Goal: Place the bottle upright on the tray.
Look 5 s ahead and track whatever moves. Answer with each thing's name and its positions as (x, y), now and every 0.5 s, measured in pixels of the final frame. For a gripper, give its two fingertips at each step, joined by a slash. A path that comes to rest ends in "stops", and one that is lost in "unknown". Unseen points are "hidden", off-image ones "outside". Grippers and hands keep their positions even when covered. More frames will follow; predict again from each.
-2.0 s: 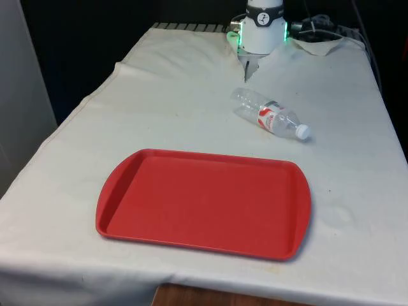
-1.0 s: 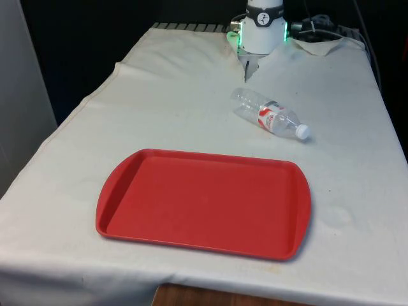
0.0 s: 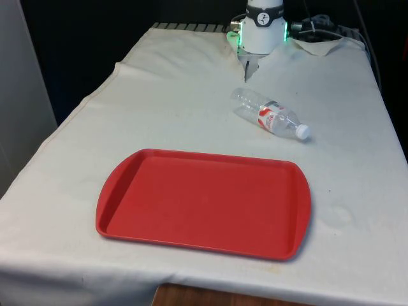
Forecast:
black robot gripper: outside outside outside outside outside (262, 4)/(298, 0) (267, 7)/(302, 0) (268, 16)/(301, 7) (269, 34)/(300, 23) (269, 52)/(299, 39) (267, 66)/(295, 54)

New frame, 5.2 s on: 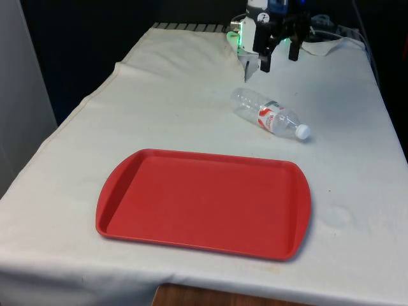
black robot gripper: (265, 71)/(293, 60) (264, 78)/(293, 64) (264, 86)/(291, 71) (262, 92)/(287, 77) (259, 97)/(284, 82) (259, 101)/(283, 85) (262, 107)/(286, 90) (266, 112)/(289, 94) (264, 113)/(288, 95) (260, 110)/(284, 91) (256, 111)/(279, 90)

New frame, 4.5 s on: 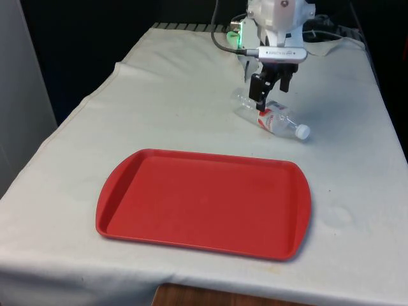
black robot gripper: (260, 110)/(284, 91) (256, 111)/(279, 90) (251, 110)/(274, 89) (246, 107)/(269, 86) (244, 105)/(266, 84) (247, 105)/(269, 85) (251, 105)/(272, 85) (262, 108)/(281, 88) (274, 111)/(290, 91) (280, 114)/(294, 94) (276, 114)/(289, 95)

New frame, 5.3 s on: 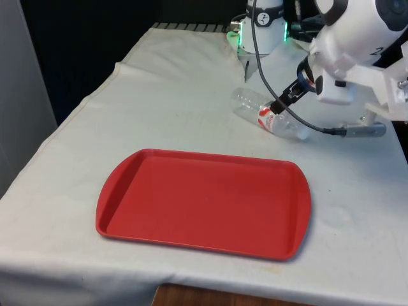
black robot gripper: (273, 112)/(286, 94) (272, 112)/(285, 94) (272, 113)/(284, 95) (272, 113)/(284, 95) (271, 113)/(283, 96) (270, 118)/(282, 100) (269, 123)/(281, 105) (269, 125)/(281, 106) stops

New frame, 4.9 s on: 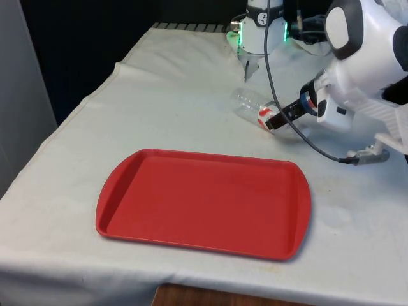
clear plastic bottle with white cap: (268, 114) (268, 114) (268, 114) (268, 112) (269, 108) (269, 102) (269, 95) (270, 88) (270, 83) (270, 79) (270, 75)
black robot gripper: (268, 127)/(280, 108) (266, 128)/(279, 109) (266, 128)/(279, 109) (271, 124)/(278, 112) (273, 120)/(278, 109) (274, 113)/(279, 103) (275, 106)/(280, 96) (275, 98)/(281, 89) (276, 92)/(282, 84) (276, 88)/(283, 80) (276, 84)/(284, 76)

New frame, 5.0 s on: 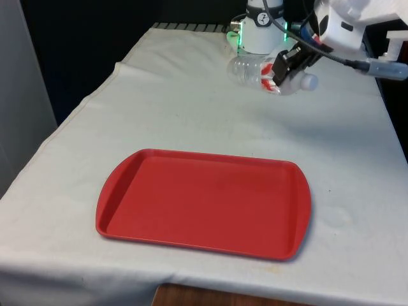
clear plastic bottle with white cap: (270, 75) (268, 74) (265, 73) (263, 75) (260, 76) (258, 74) (259, 80) (262, 87) (263, 94) (264, 99) (264, 102)
black robot gripper: (276, 84)/(284, 76) (274, 82)/(282, 74) (271, 80)/(280, 72) (269, 81)/(278, 72) (265, 80)/(276, 72) (263, 77)/(274, 69) (264, 82)/(276, 73) (265, 87)/(278, 78) (267, 91)/(279, 82) (267, 94)/(280, 85) (268, 95)/(280, 86)

